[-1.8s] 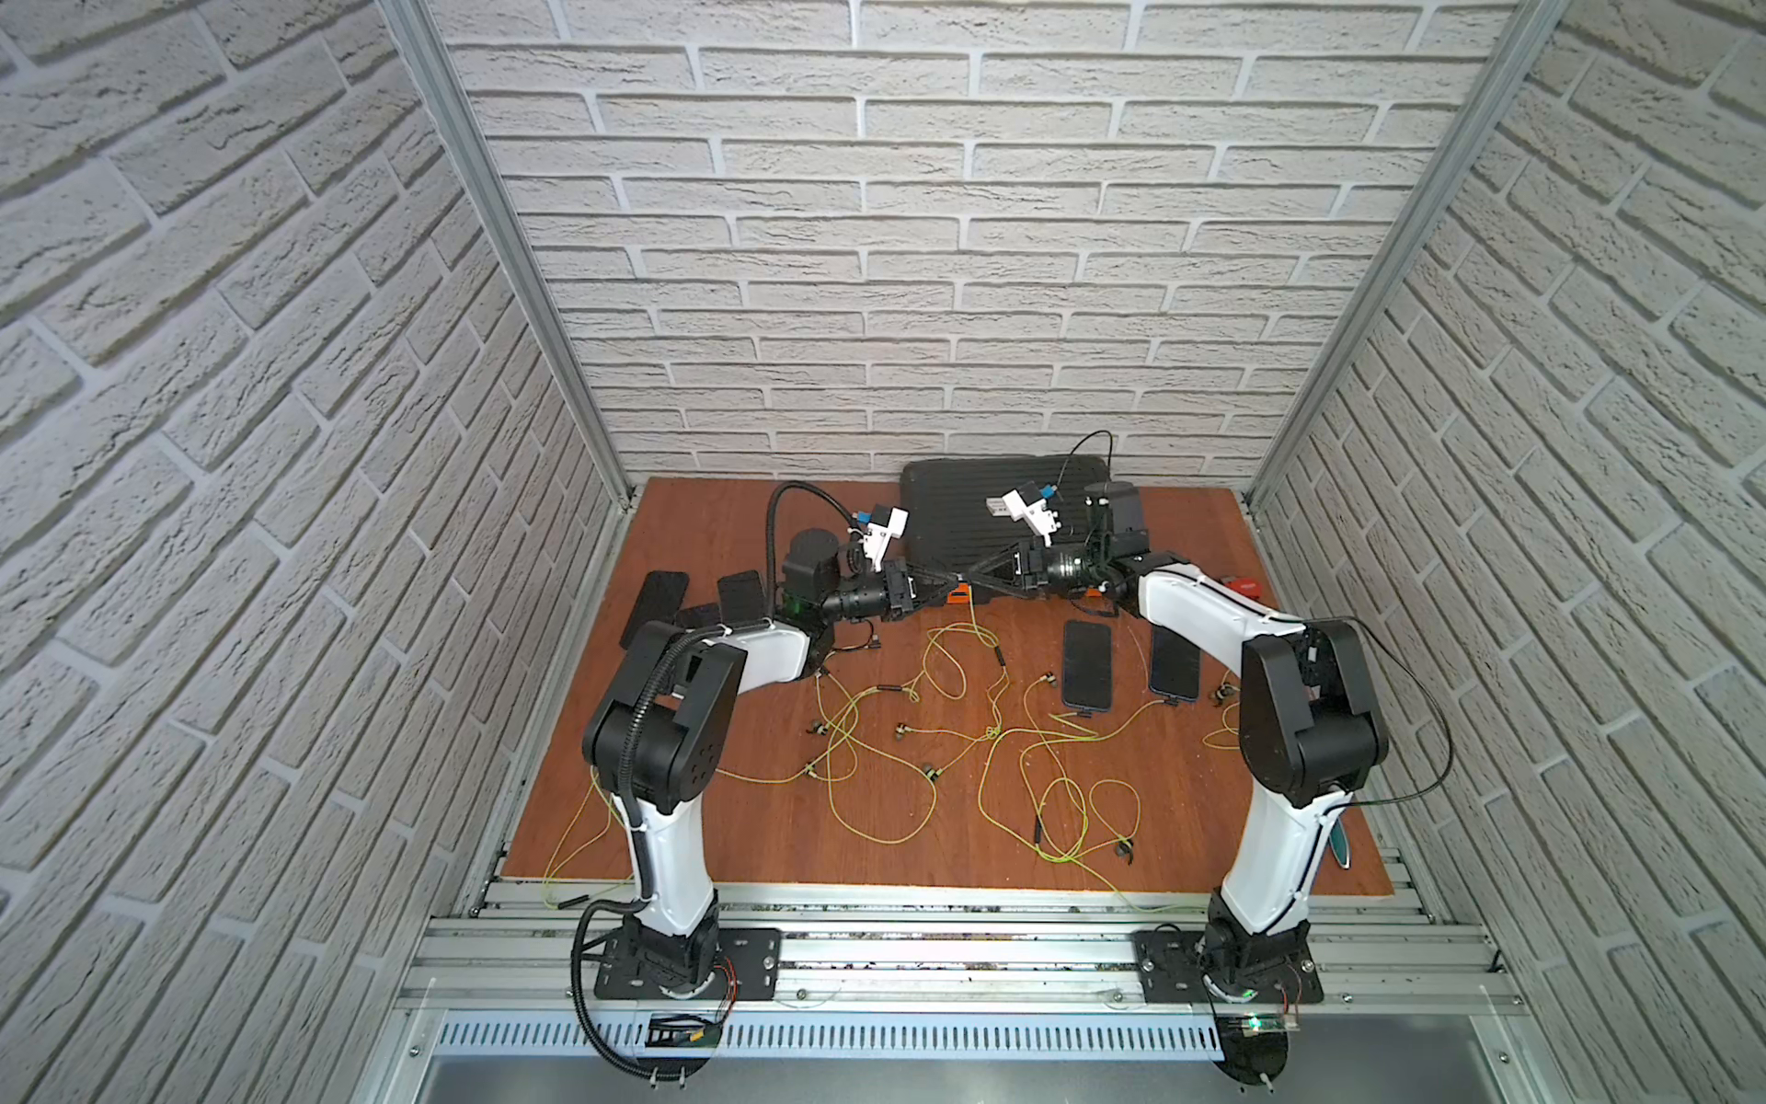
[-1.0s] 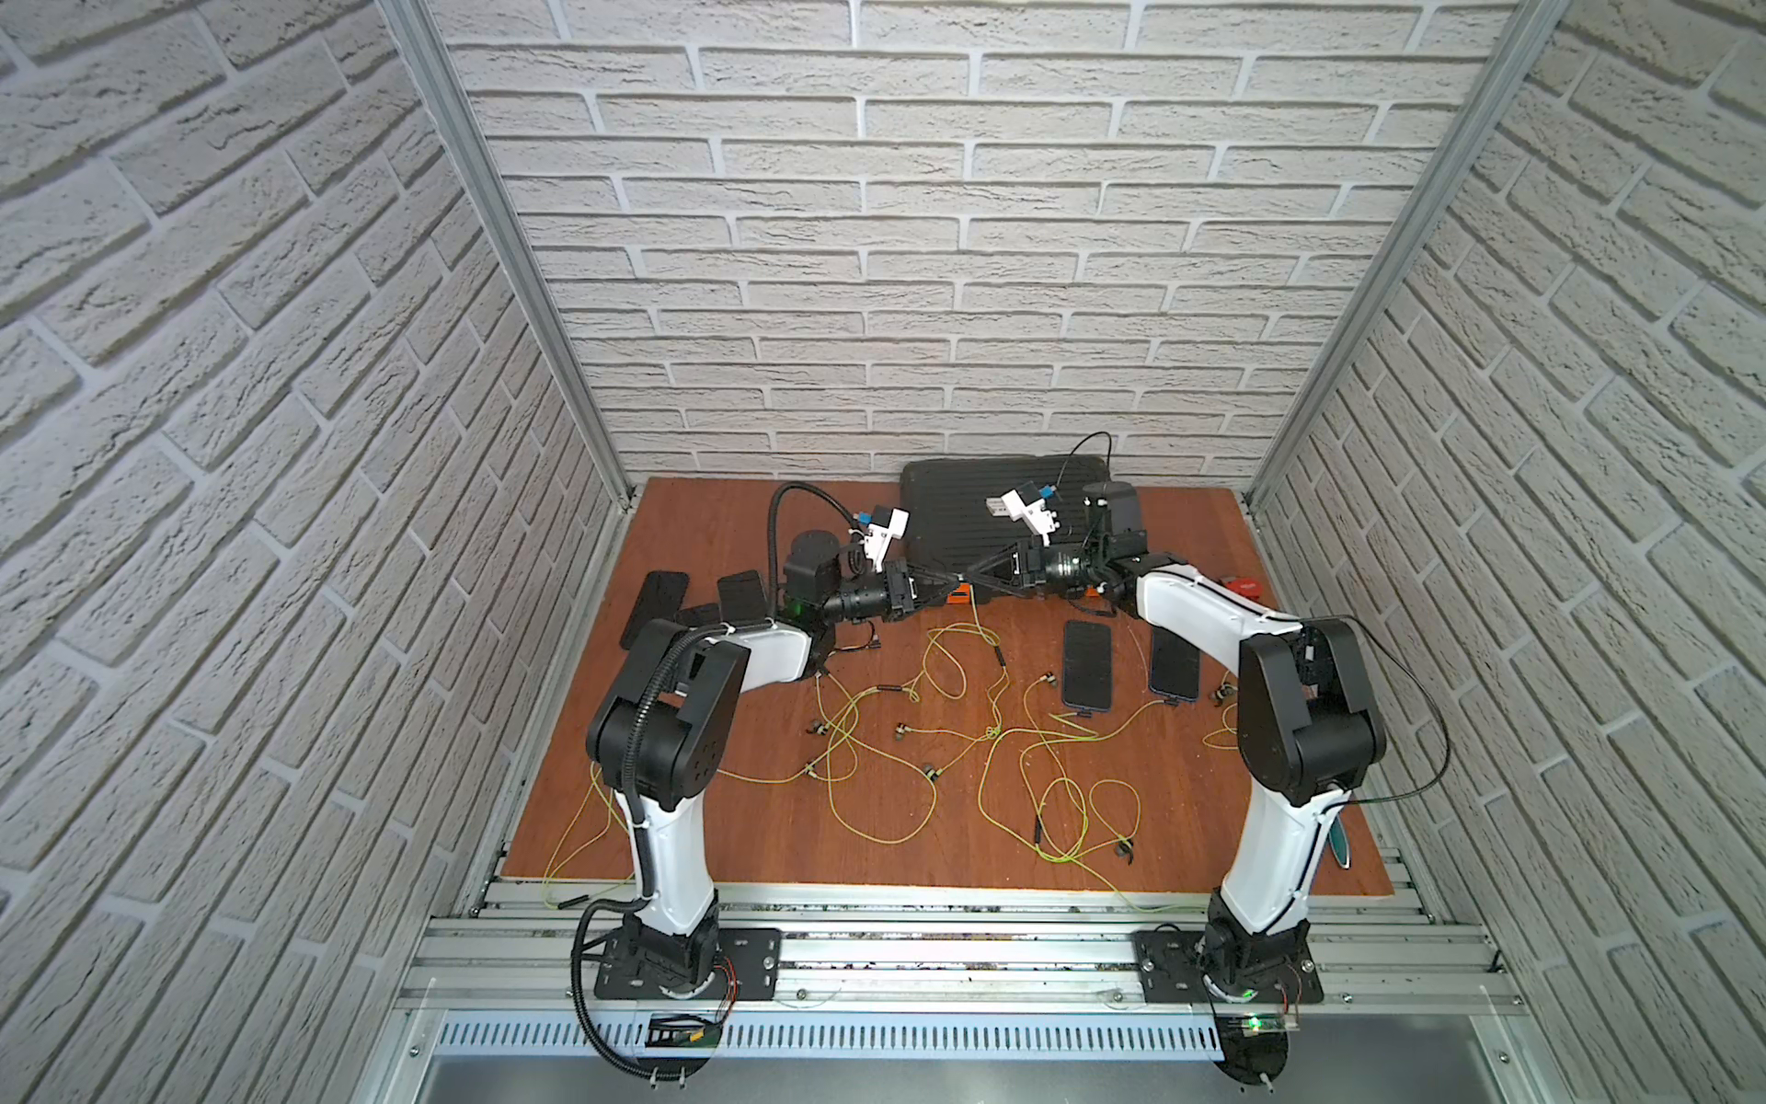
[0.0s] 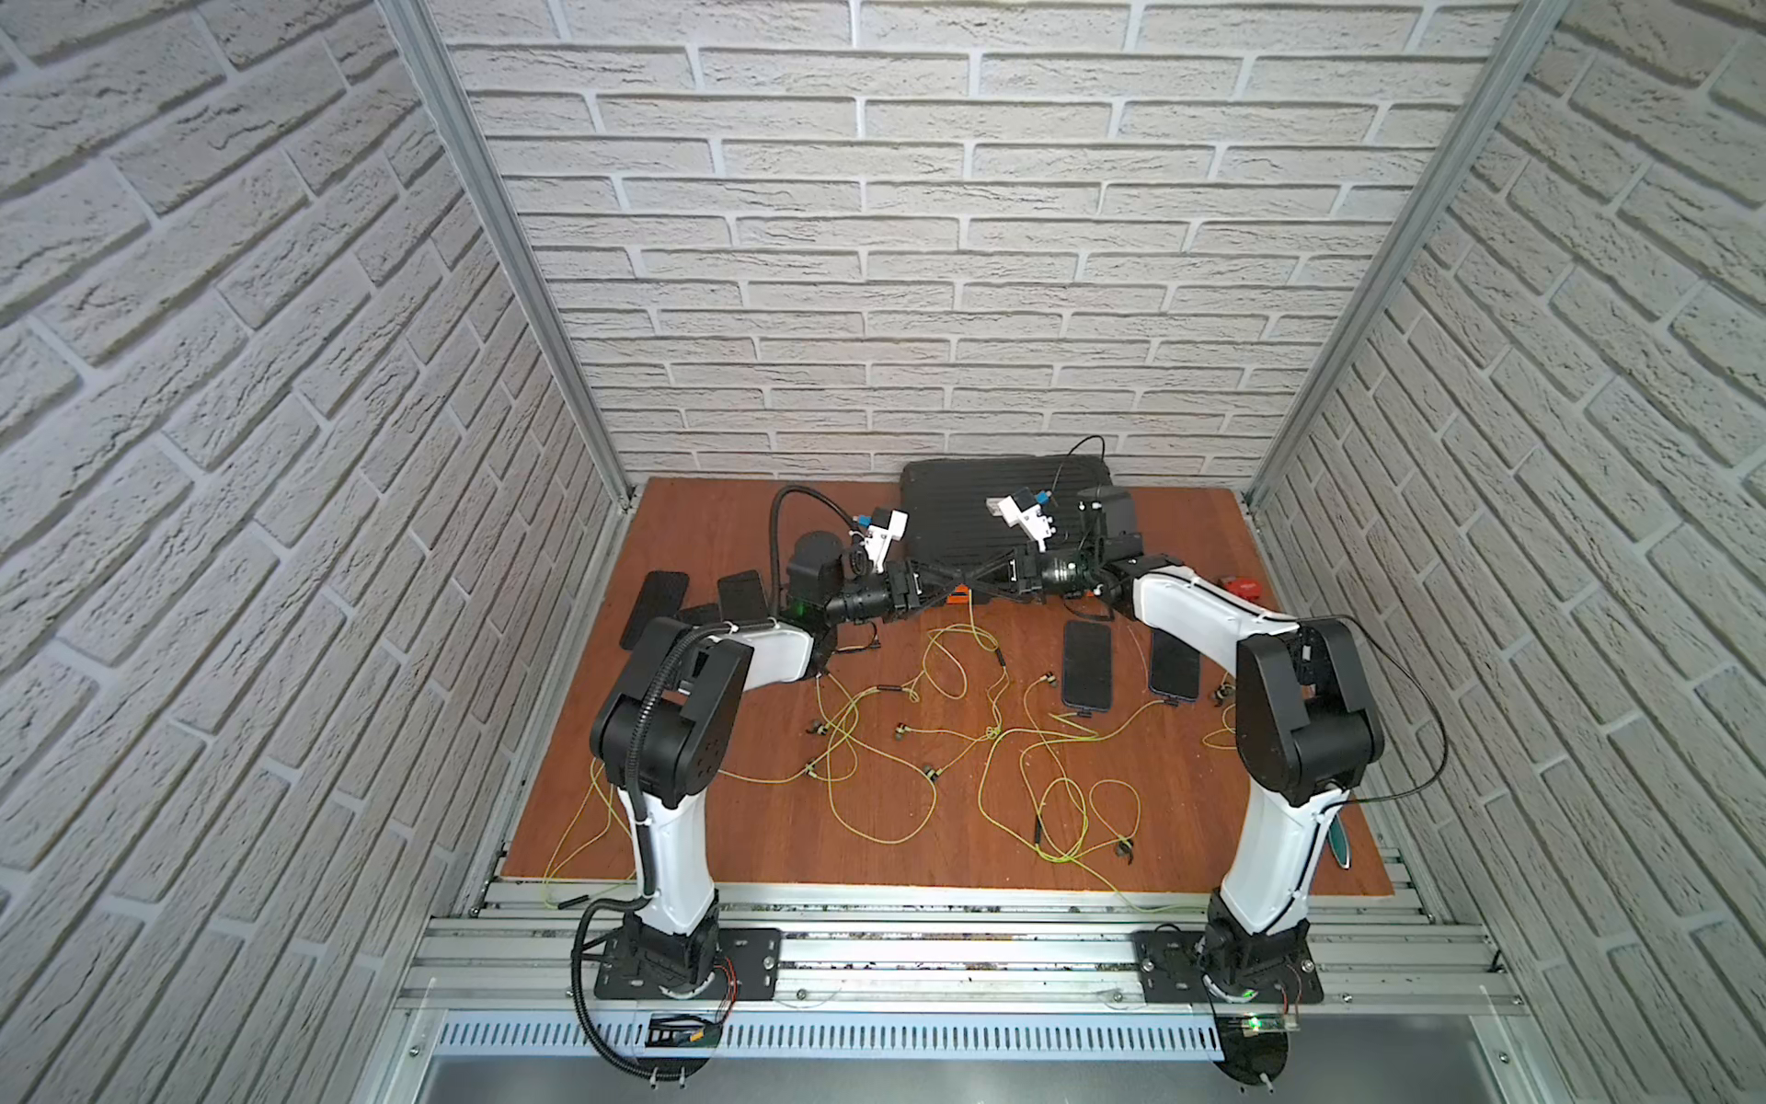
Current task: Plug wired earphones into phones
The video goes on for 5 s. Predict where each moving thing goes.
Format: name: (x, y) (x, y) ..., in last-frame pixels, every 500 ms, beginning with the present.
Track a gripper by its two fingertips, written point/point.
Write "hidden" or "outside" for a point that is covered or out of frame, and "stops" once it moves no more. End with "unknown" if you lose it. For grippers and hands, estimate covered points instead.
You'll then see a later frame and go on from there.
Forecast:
black smartphone: (745, 610) (745, 610) (745, 610) (745, 610) (753, 612) (762, 615) (770, 621) (778, 629) (786, 636) stops
robot's left gripper: (951, 586)/(960, 578) (800, 556)/(837, 527) (719, 577)/(763, 551) (715, 593)/(761, 574) (728, 608)/(775, 596) (743, 633)/(790, 623) (747, 632)/(792, 624) (753, 636)/(798, 629) (773, 650)/(819, 642) stops
robot's right gripper: (966, 580)/(967, 581) (989, 614)/(991, 614) (995, 662)/(998, 662) (1000, 661)/(1002, 661) (1002, 659)/(1005, 659) (1004, 660)/(1006, 659) (1004, 659)/(1007, 659) (1005, 657)/(1008, 656) (993, 662)/(995, 662) (971, 665)/(973, 664) (972, 664)/(974, 663)

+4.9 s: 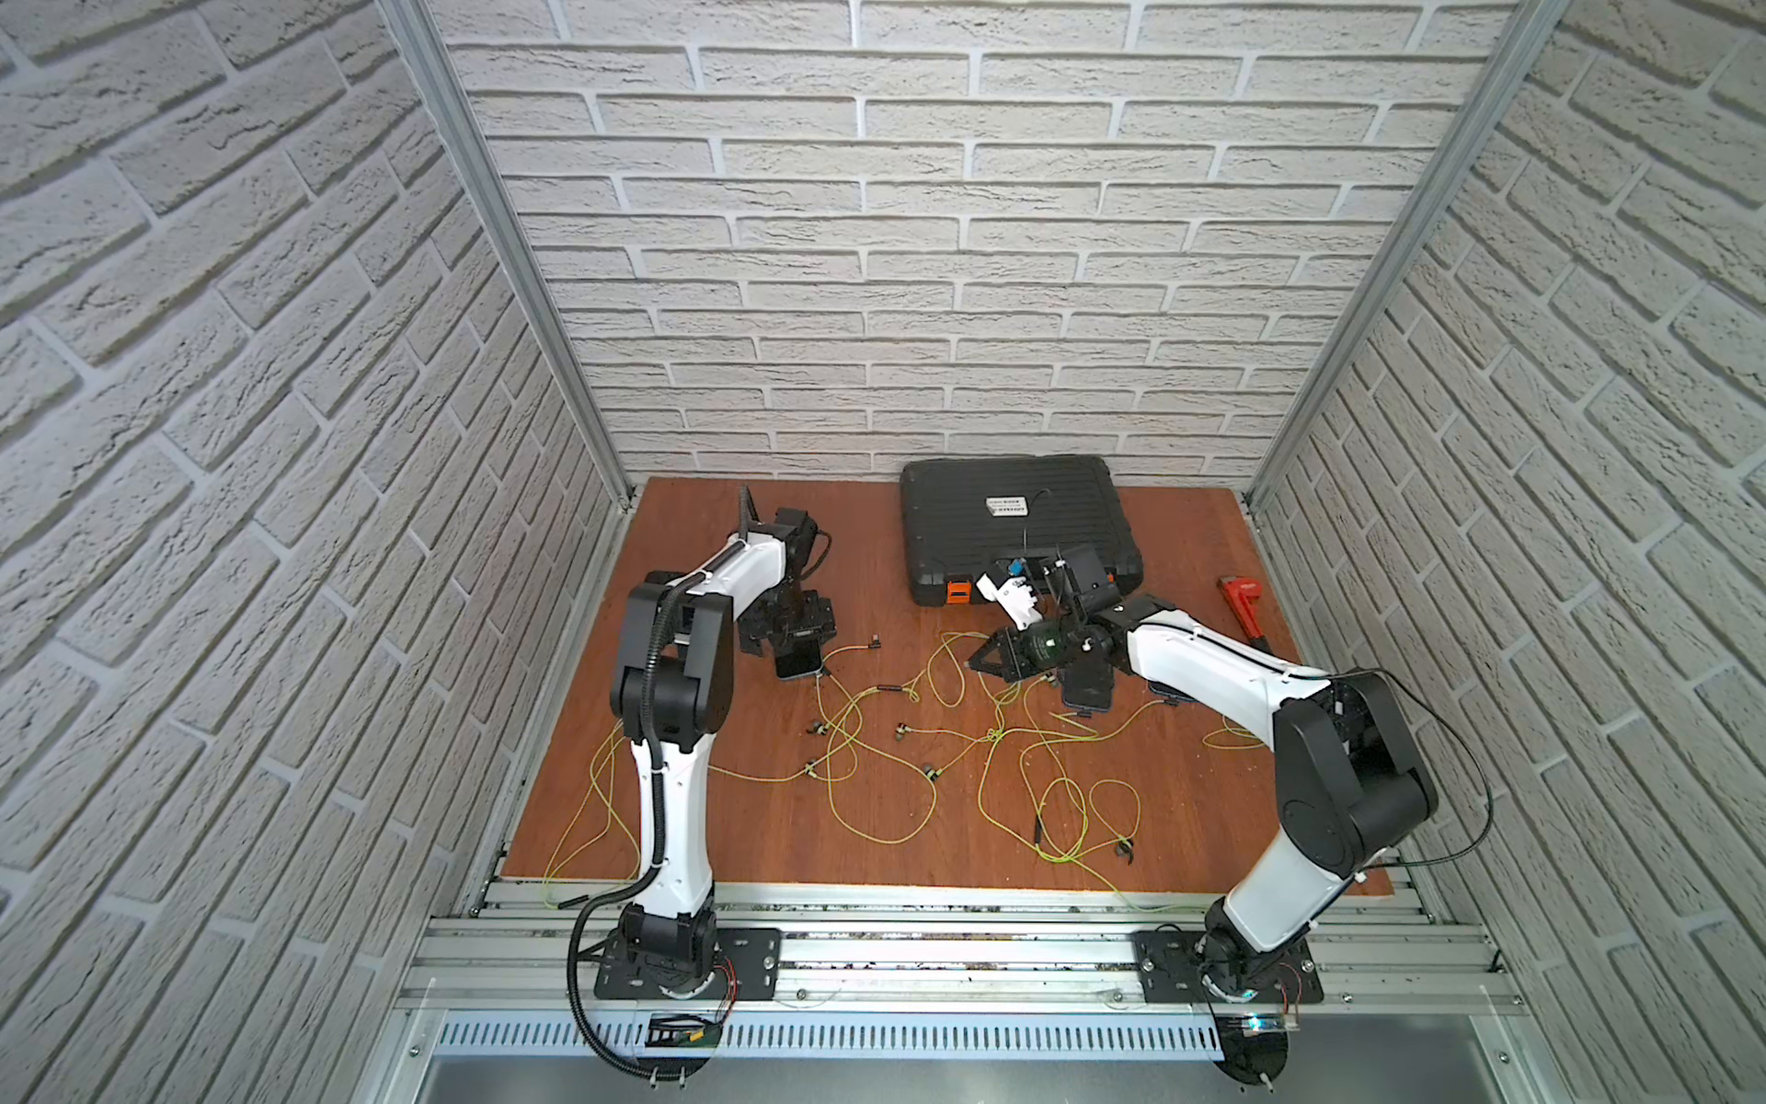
black smartphone: (792, 640) (793, 642) (801, 636) (828, 610) (842, 608) (855, 607) stops
robot's left gripper: (762, 653)/(819, 642) (773, 650)/(816, 638) (777, 644)/(819, 626) (832, 639)/(857, 598) (851, 630)/(859, 582) stops
robot's right gripper: (972, 664)/(974, 664) (973, 664)/(975, 663) (966, 664)/(968, 663) (912, 666)/(914, 665) (903, 643)/(906, 641) (904, 629)/(907, 628) (900, 622)/(903, 620) stops

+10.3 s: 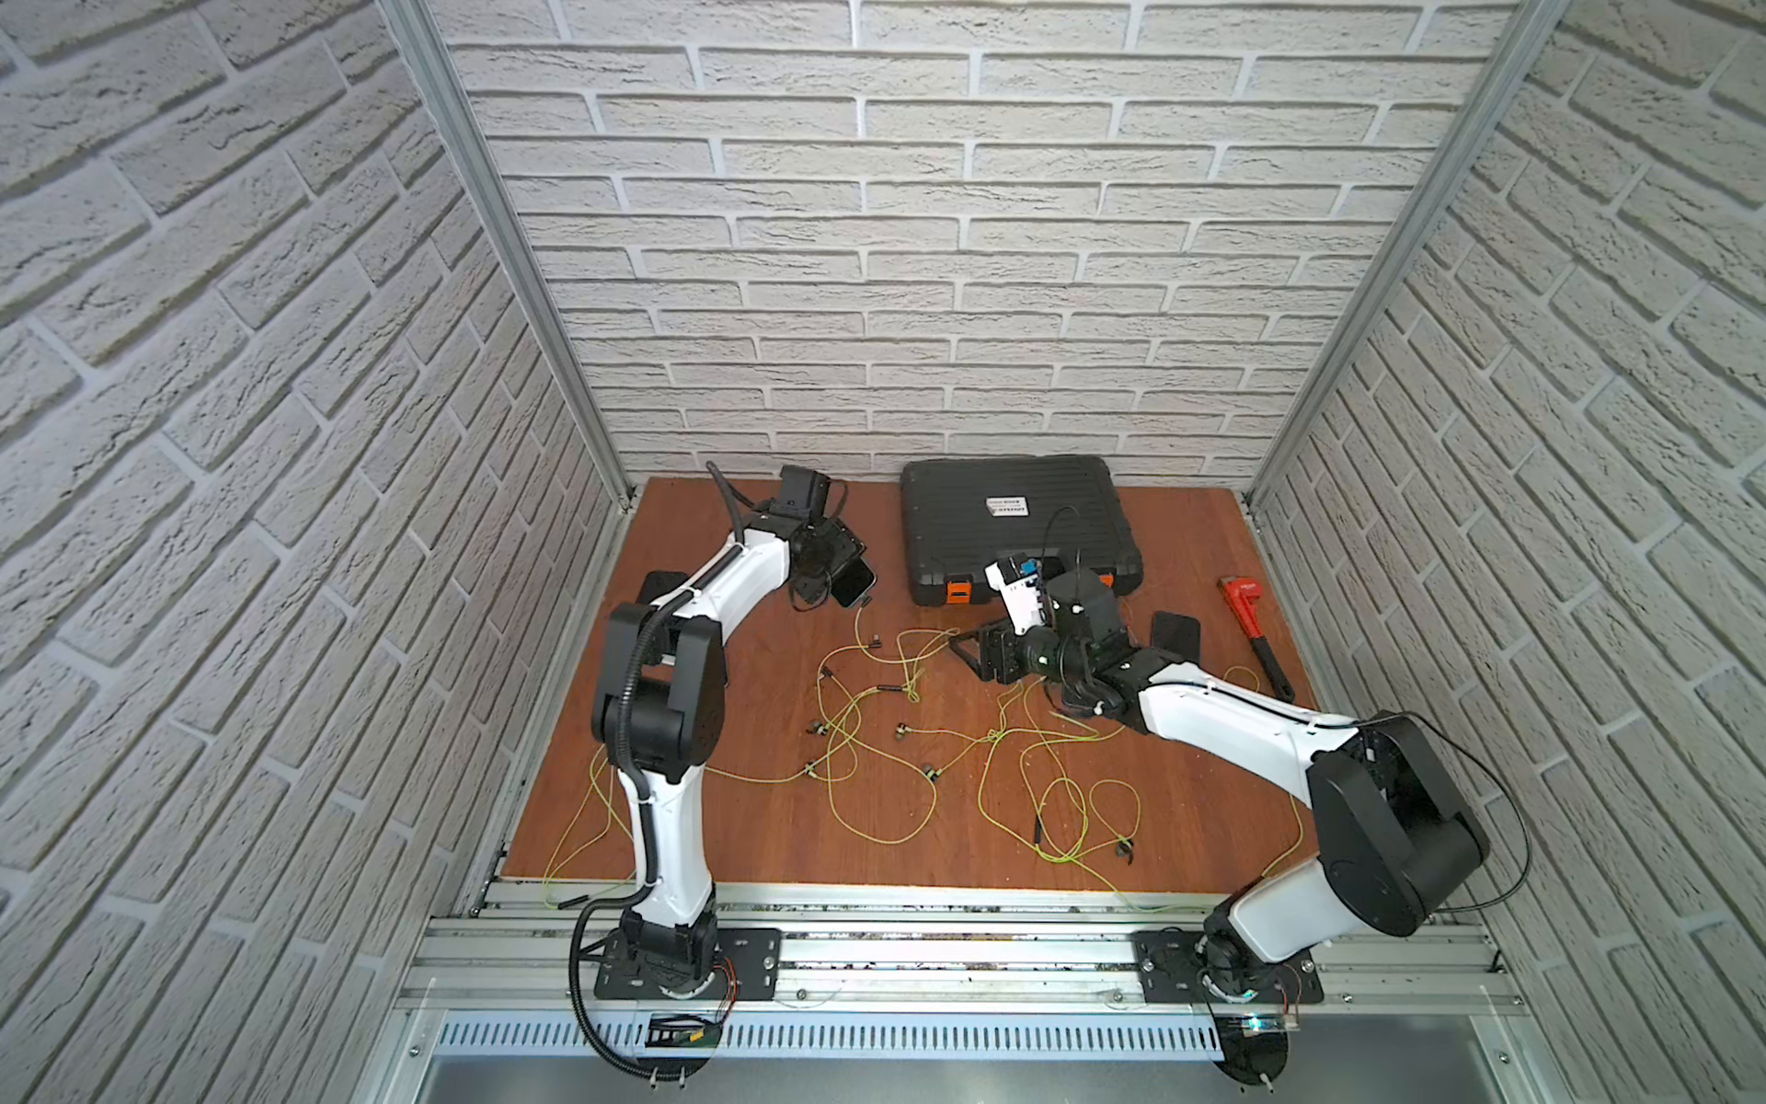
robot's left gripper: (827, 583)/(858, 551) (839, 591)/(873, 567) (849, 587)/(888, 563) (823, 598)/(869, 578) (806, 643)/(830, 639) (818, 644)/(841, 643) (813, 660)/(840, 658) (802, 676)/(811, 676) (770, 699)/(771, 699) (772, 669)/(799, 662) (789, 678)/(805, 675)
robot's right gripper: (952, 641)/(982, 629) (955, 648)/(985, 637) (956, 650)/(986, 638) (960, 656)/(990, 645) (970, 655)/(1001, 644) (977, 654)/(1008, 642) stops

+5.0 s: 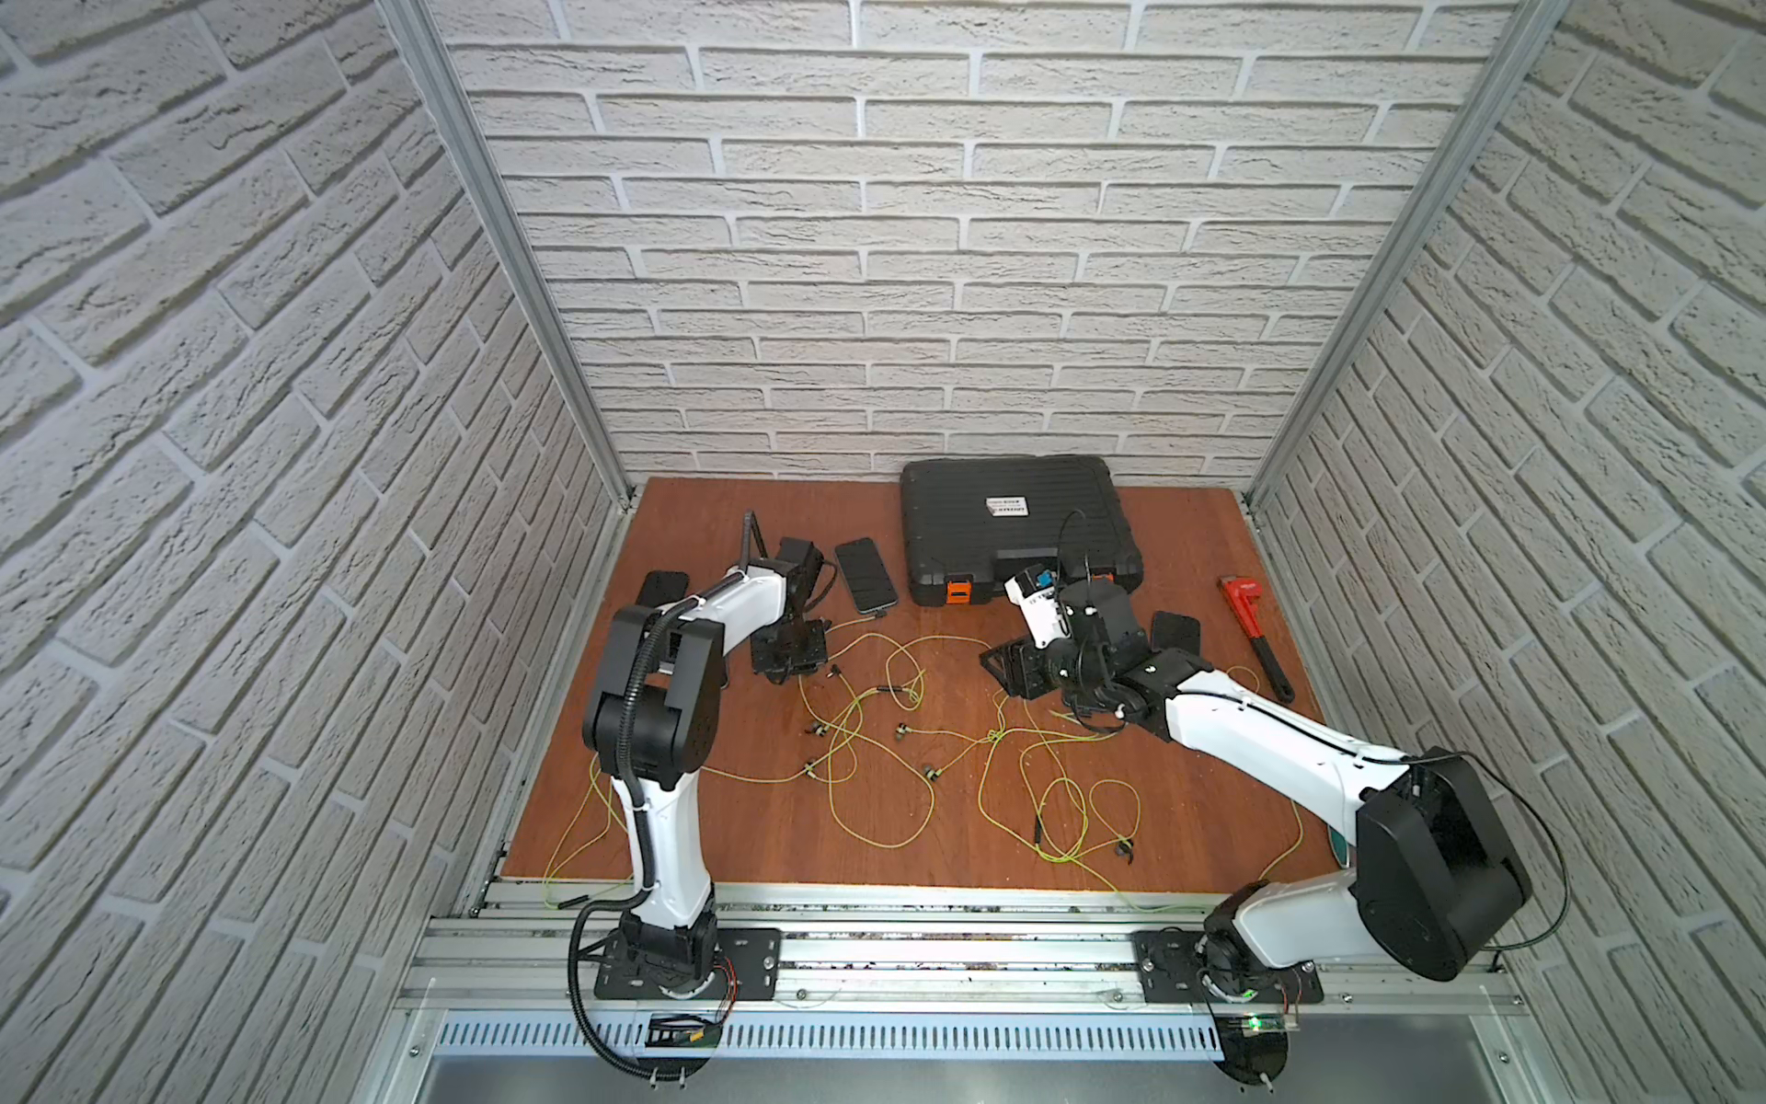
robot's left gripper: (789, 678)/(805, 675) (796, 678)/(797, 678) (814, 696)/(815, 696) (824, 716)/(855, 705) (854, 694)/(859, 692) (853, 686)/(854, 686) (863, 685)/(864, 685) (873, 676)/(875, 676) stops
robot's right gripper: (984, 658)/(1014, 646) (988, 662)/(1018, 650) (979, 650)/(1009, 639) (977, 651)/(1006, 640) (986, 658)/(1015, 648) (961, 648)/(985, 645) (897, 646)/(919, 653) (879, 635)/(893, 643) (874, 631)/(882, 637) stops

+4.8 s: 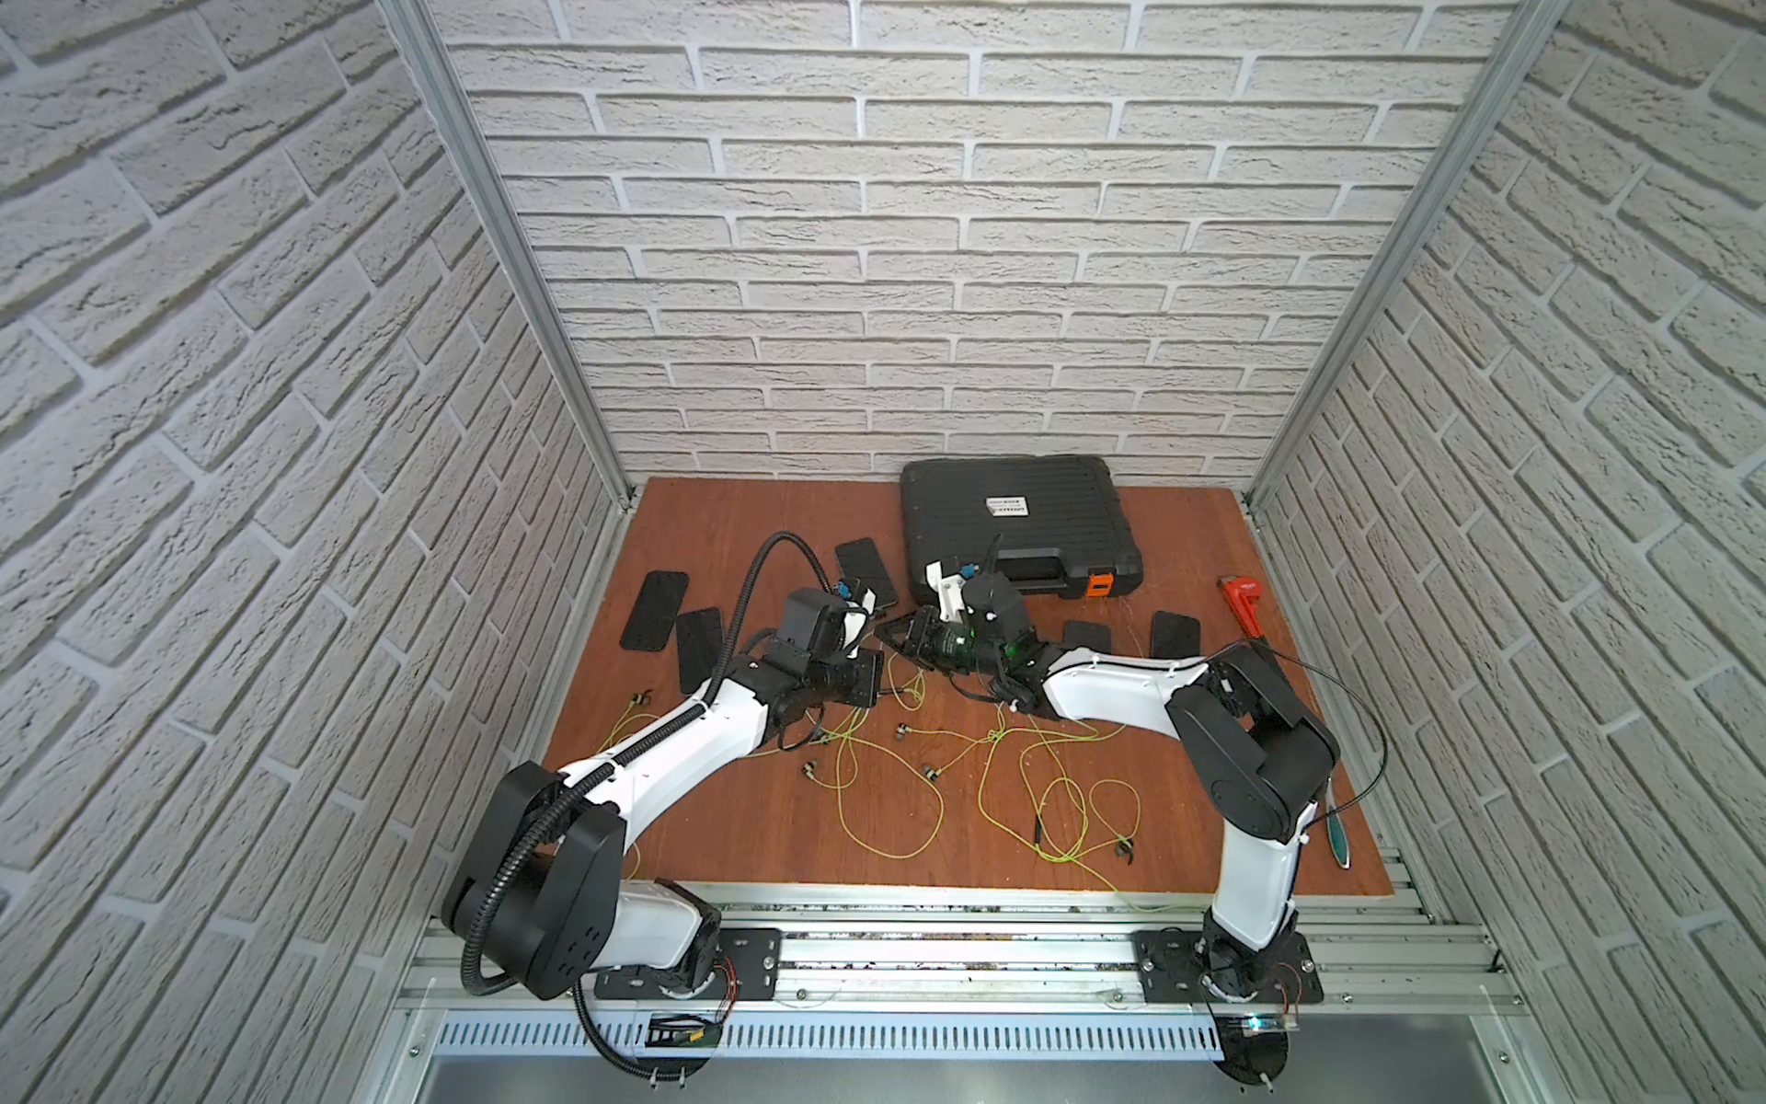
black smartphone: (701, 649) (701, 649) (701, 649) (701, 649) (706, 651) (712, 654) (717, 657) (722, 662) (729, 667) (742, 655) (777, 614)
robot's left gripper: (878, 669)/(880, 669) (860, 666)/(891, 670) (681, 652)/(744, 621) (662, 663)/(722, 638) (668, 658)/(729, 642) (686, 649)/(739, 645) (694, 661)/(747, 659) (701, 675)/(749, 670) (709, 680)/(755, 677) (729, 673)/(775, 660) (764, 620)/(805, 588)
robot's right gripper: (876, 630)/(882, 634) (880, 629)/(882, 630) (900, 645)/(903, 646) (915, 665)/(917, 665) (918, 665)/(921, 665) (919, 664)/(922, 664) (920, 663)/(923, 663) (920, 662)/(923, 662) (921, 662)/(923, 662) (910, 667)/(912, 667) (878, 639)/(880, 638)

